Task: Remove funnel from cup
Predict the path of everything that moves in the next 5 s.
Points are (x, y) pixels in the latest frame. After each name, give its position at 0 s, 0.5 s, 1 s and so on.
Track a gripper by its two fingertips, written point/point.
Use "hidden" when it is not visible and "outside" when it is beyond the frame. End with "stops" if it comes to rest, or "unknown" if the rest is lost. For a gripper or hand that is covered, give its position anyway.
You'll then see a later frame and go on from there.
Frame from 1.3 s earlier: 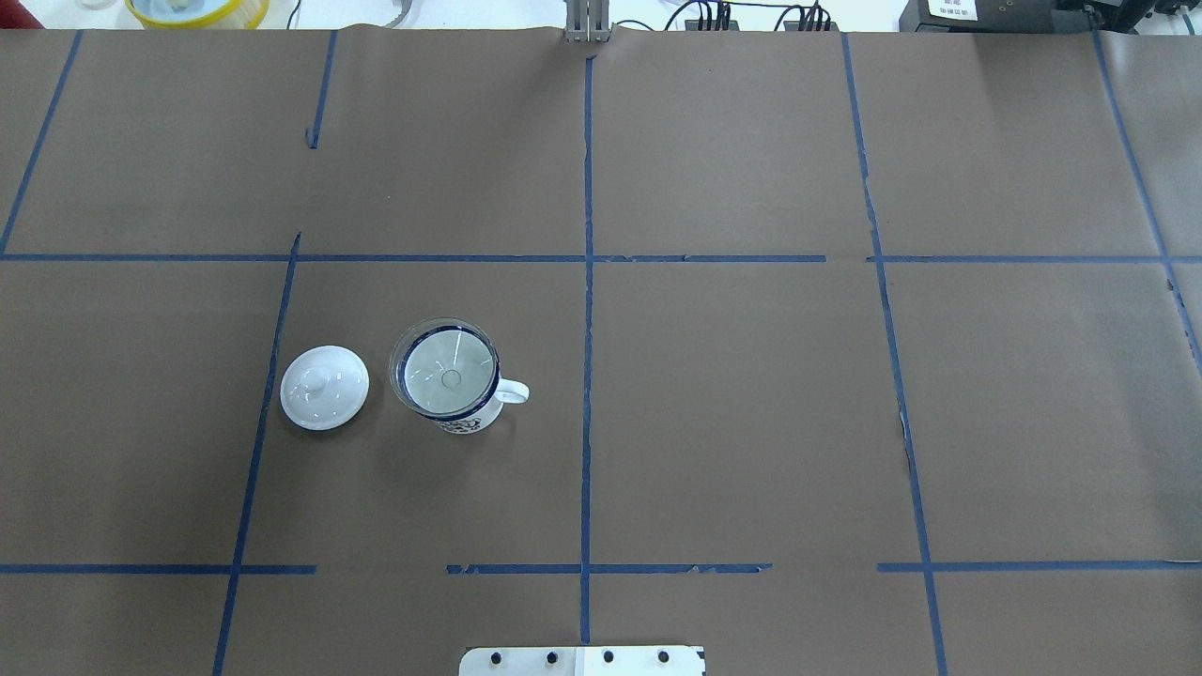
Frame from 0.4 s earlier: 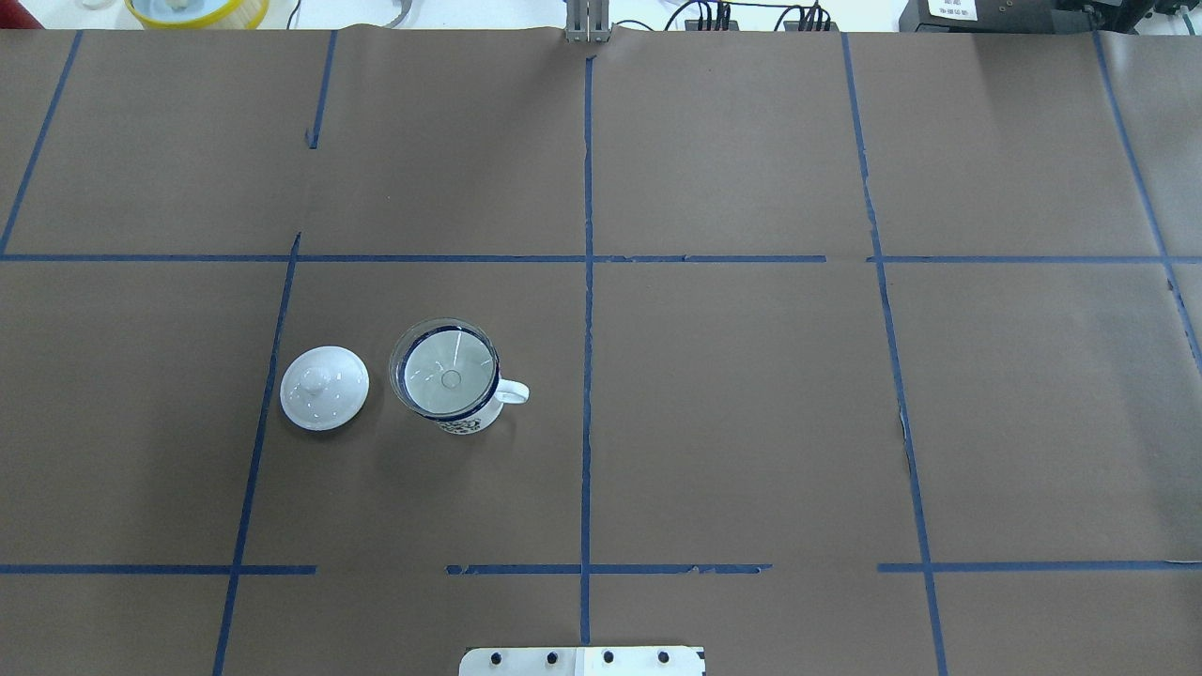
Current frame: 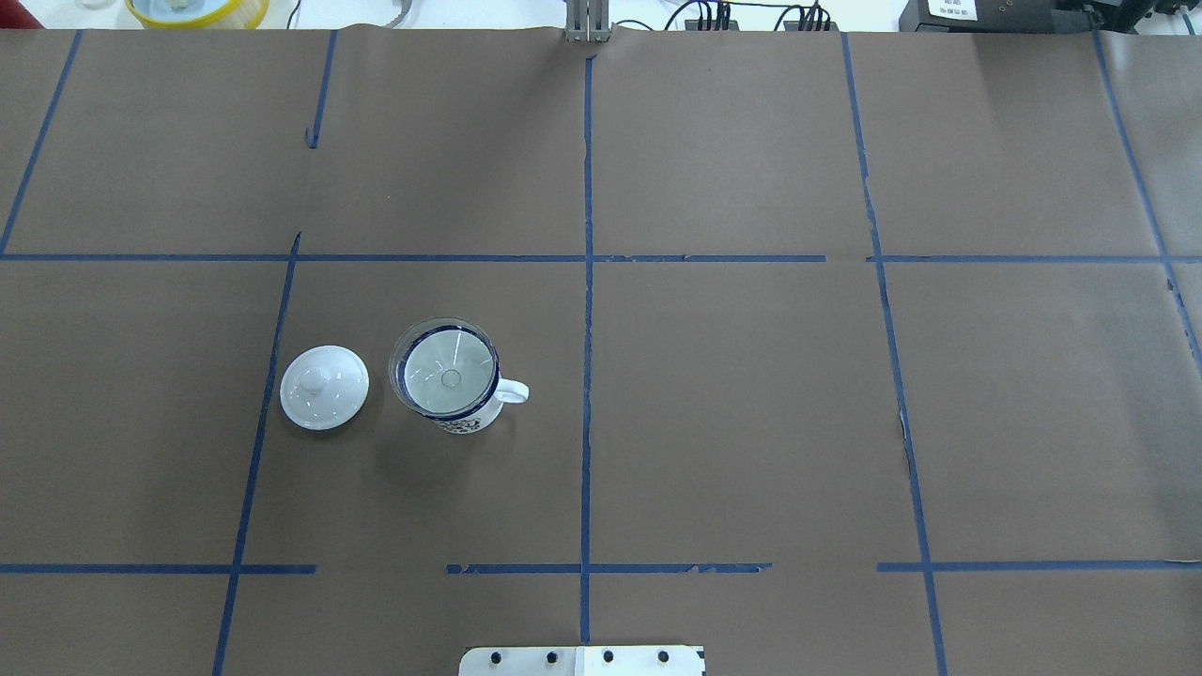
clear glass funnel: (445, 370) (445, 370) (445, 370) (445, 370) (445, 370) (445, 370) (445, 370) (444, 372) (436, 370) (409, 307) (402, 195)
robot's left gripper: outside outside/(49, 70) (293, 183)/(370, 163) (448, 293)/(527, 270) (474, 352)/(549, 333) (473, 364)/(541, 347) (470, 369)/(515, 358) (478, 367)/(505, 361) (486, 362)/(489, 362) (457, 260)/(461, 259) (449, 133)/(451, 130)

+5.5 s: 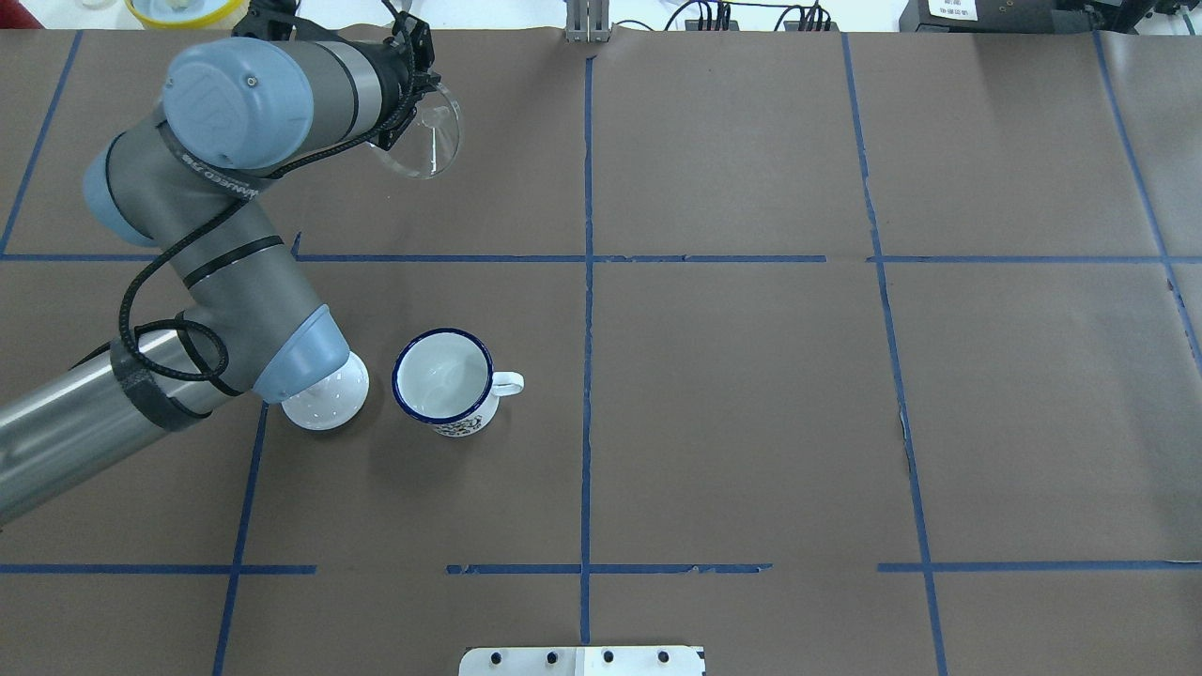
clear glass funnel: (415, 131) (389, 138) (383, 143) stops
robot's left gripper: (429, 81)/(430, 78) (392, 95)/(393, 92) (379, 105)/(379, 103) (379, 110)/(381, 104) (378, 115)/(390, 75) (360, 129)/(408, 78) (275, 128)/(347, 97) (218, 233)/(298, 212) (260, 318)/(336, 305) (275, 350)/(347, 340) (273, 372)/(345, 364)

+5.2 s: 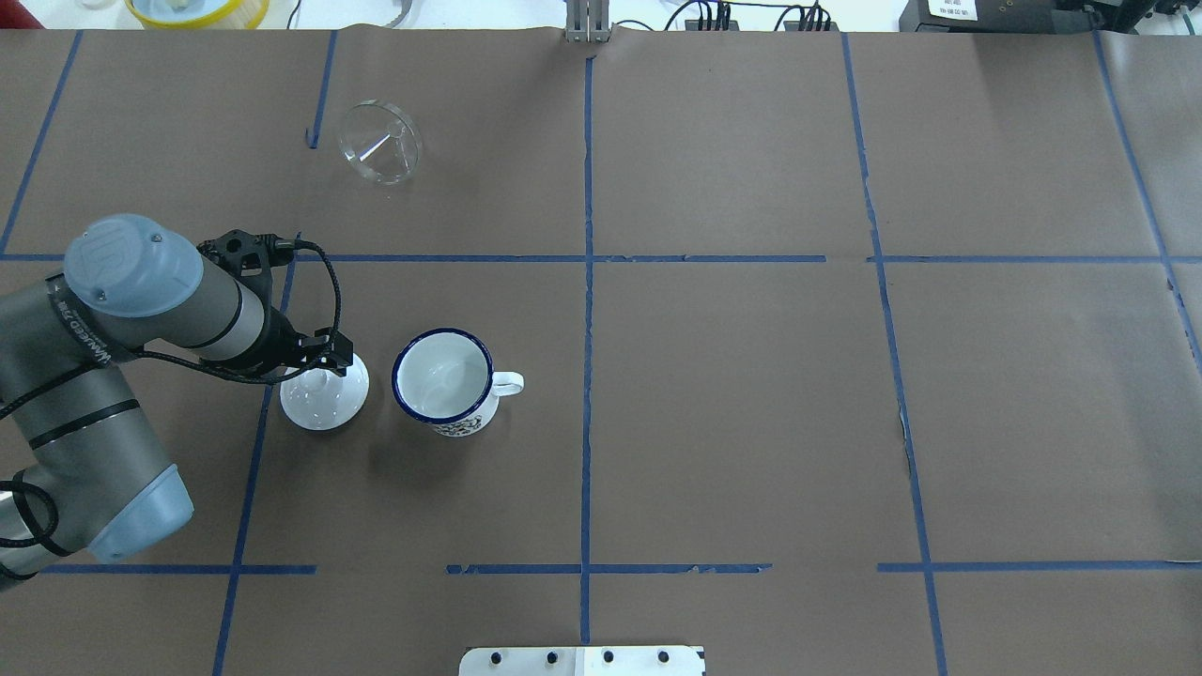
white round lid: (325, 387) (325, 387) (326, 386) (330, 384) (333, 375) (363, 363) (398, 356) (437, 369) stops
robot's left gripper: (276, 377)/(344, 370) (286, 389)/(347, 383) (298, 390)/(343, 385) (310, 387)/(337, 384) (301, 379)/(329, 376) (292, 360)/(325, 355) (379, 356)/(413, 348) (420, 364)/(451, 357) (422, 367)/(453, 360) (423, 372)/(453, 365) (420, 378)/(450, 371)

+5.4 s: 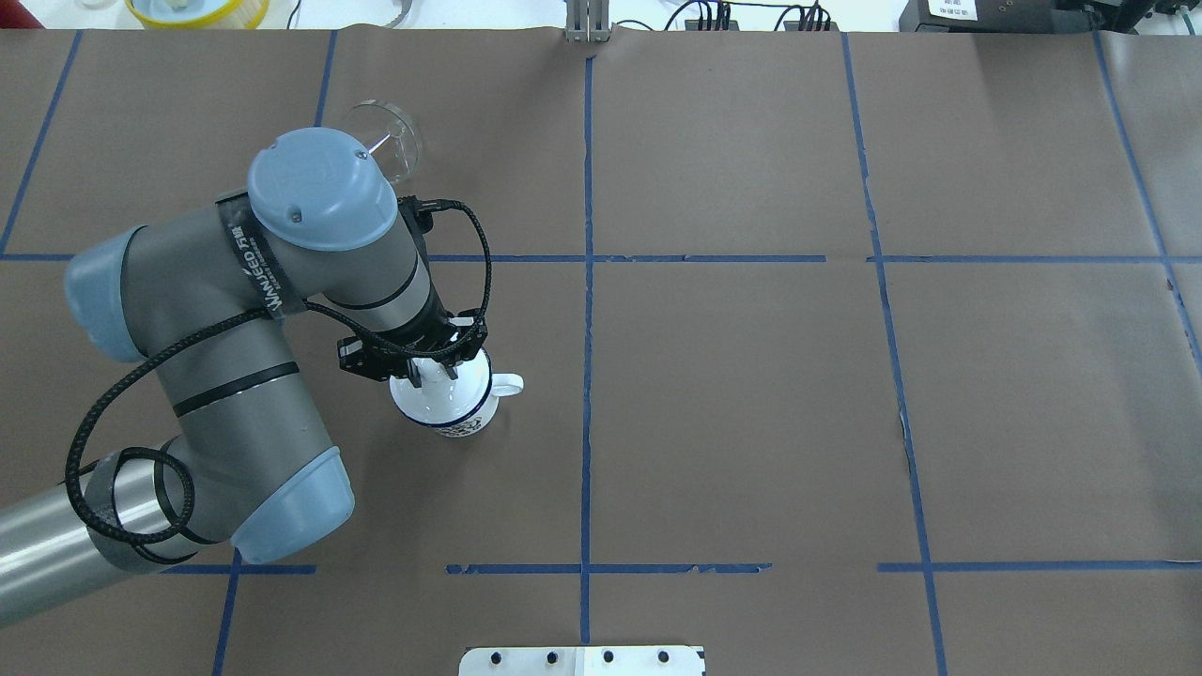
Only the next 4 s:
robot's left gripper: (421, 379)/(451, 372) (420, 378)/(451, 371) (419, 379)/(450, 372) (396, 380)/(469, 363) (333, 324)/(420, 309) (105, 185)/(197, 194) outside outside outside

